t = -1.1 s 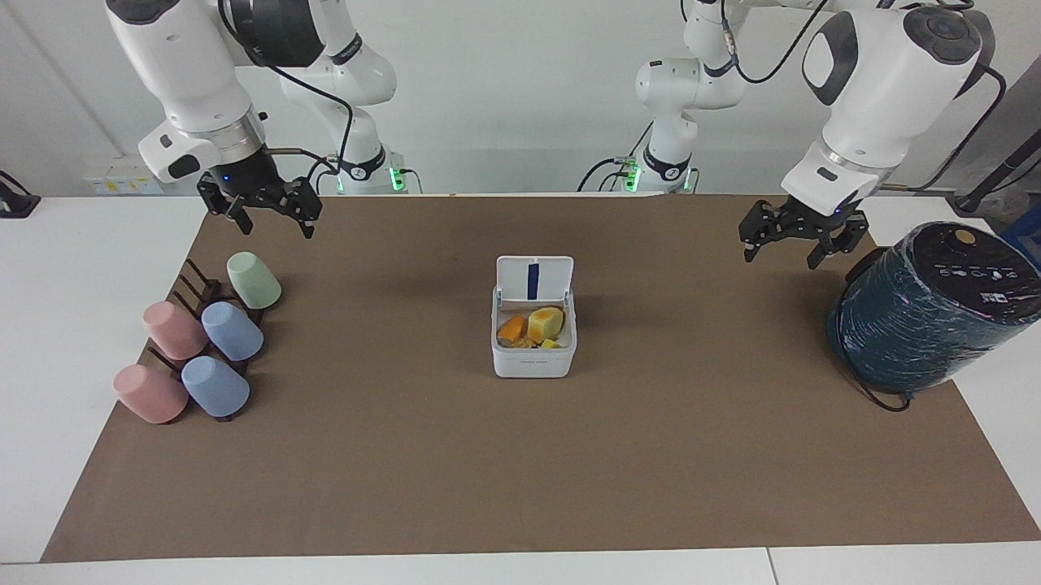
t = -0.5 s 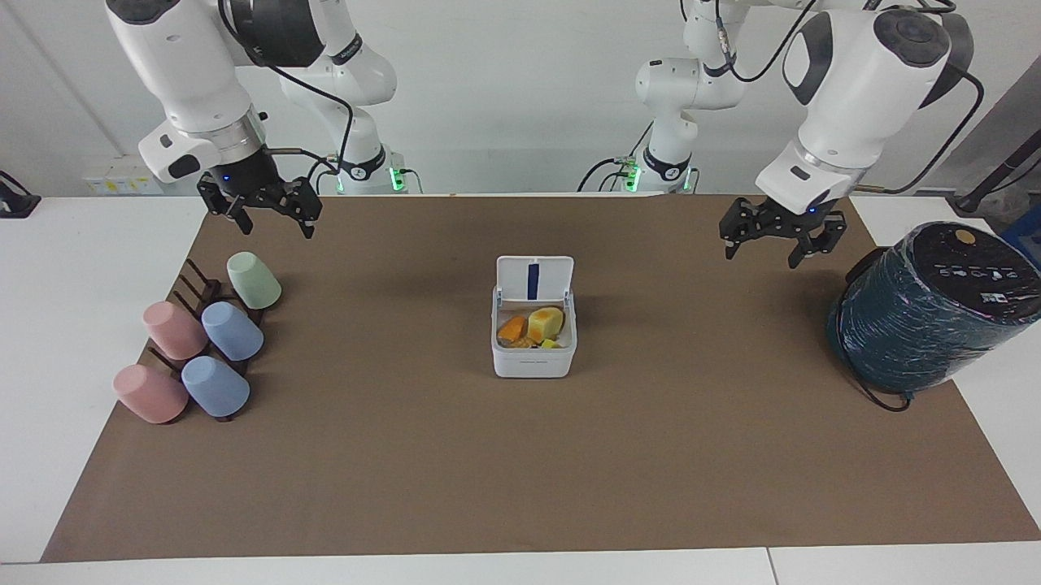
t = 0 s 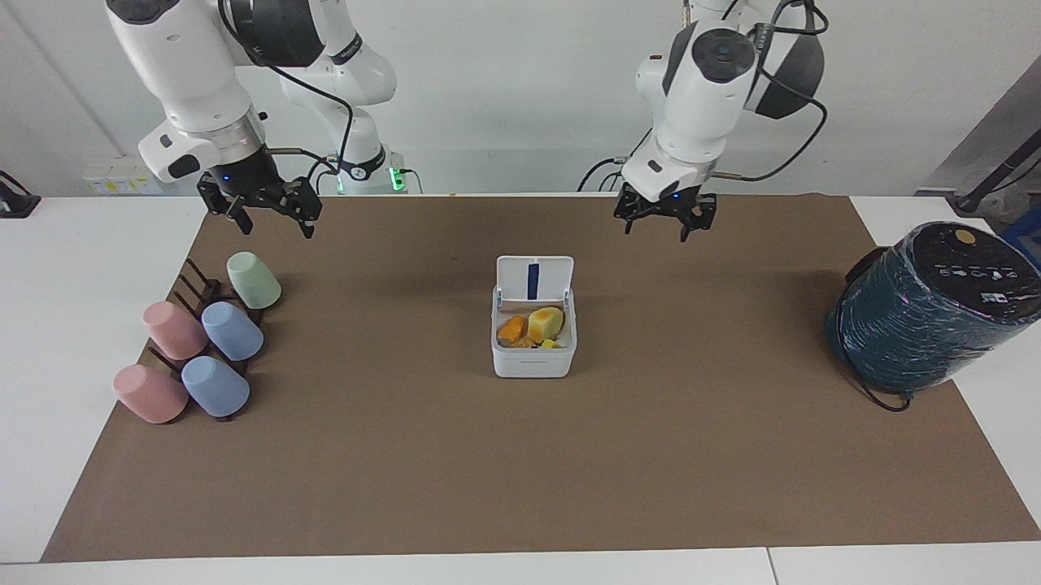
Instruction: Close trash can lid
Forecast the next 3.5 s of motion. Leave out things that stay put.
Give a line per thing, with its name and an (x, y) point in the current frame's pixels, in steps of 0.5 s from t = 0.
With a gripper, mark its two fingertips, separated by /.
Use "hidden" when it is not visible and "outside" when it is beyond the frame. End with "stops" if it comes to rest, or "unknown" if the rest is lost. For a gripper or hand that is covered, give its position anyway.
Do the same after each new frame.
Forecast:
white trash can lid: (534, 280) (534, 280) (534, 282) (534, 297) (534, 311) stops
robot's left gripper: (613, 223)/(660, 228) (551, 223)/(562, 224) (524, 262)/(532, 264) (529, 297)/(536, 298) (522, 321)/(530, 322) (523, 319)/(531, 320) (565, 297)/(574, 297) (689, 283)/(705, 285)

